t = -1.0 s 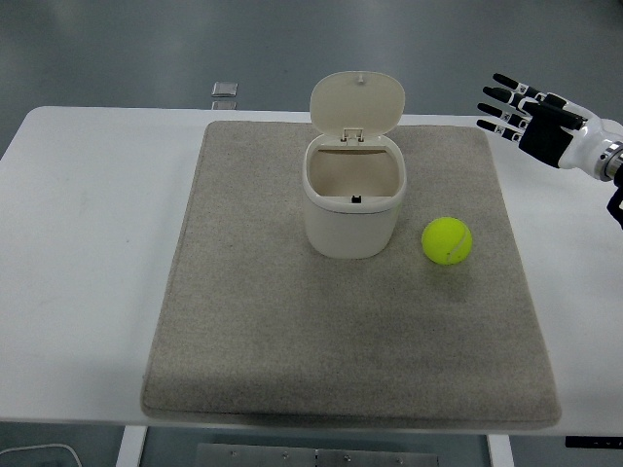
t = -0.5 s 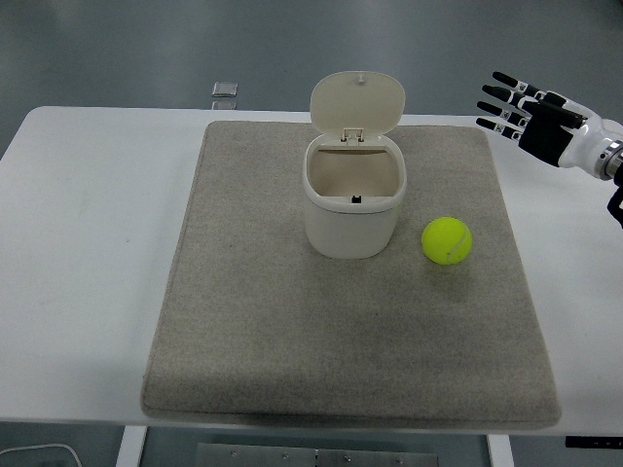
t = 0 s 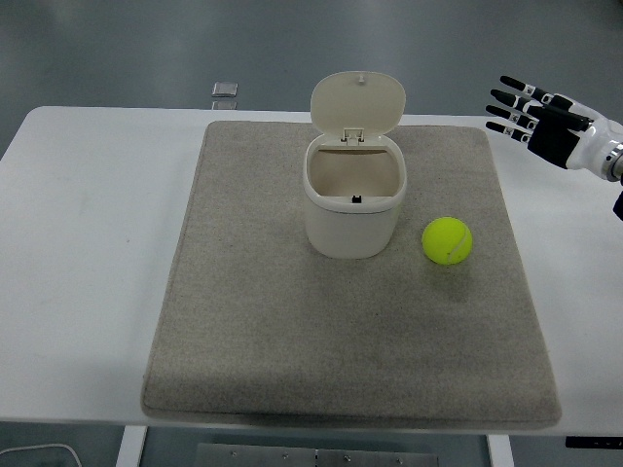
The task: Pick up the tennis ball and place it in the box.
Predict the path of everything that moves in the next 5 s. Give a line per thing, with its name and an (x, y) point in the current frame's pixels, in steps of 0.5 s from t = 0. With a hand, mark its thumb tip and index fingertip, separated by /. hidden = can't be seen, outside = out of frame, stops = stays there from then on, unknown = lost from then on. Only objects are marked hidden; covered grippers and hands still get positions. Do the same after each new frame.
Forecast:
black and white robot hand: (530, 110)/(501, 79) (541, 104)/(518, 73) (533, 110)/(513, 73) (477, 148)/(477, 100) (476, 212)/(456, 149) (463, 255)/(429, 195) (452, 270)/(419, 210) (450, 271)/(418, 214) (449, 268)/(421, 221) (447, 267)/(422, 228) (445, 257)/(421, 219)

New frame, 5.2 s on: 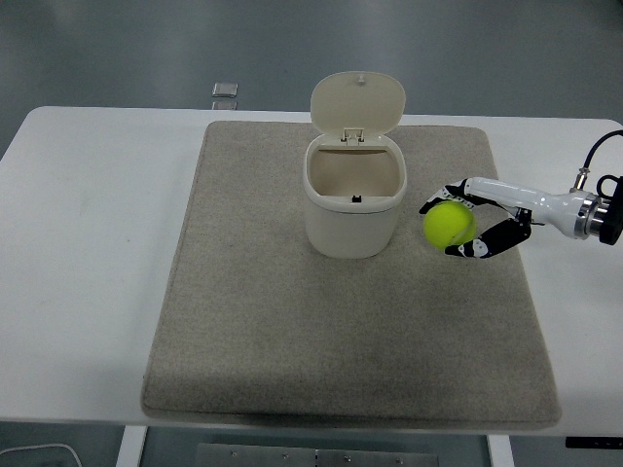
yellow tennis ball: (449, 226) (478, 186) (414, 151) (376, 148) (372, 160) (367, 177) (365, 195) (369, 194) stops
black and white robot hand: (445, 251)/(420, 212) (475, 215)/(445, 172) (413, 183)/(379, 137) (374, 178)/(342, 134) (371, 189)/(336, 138) (372, 200)/(333, 138) (400, 195)/(362, 131) (455, 178)/(430, 119) (478, 142)/(464, 95) (498, 129)/(473, 89) (505, 123)/(484, 91)

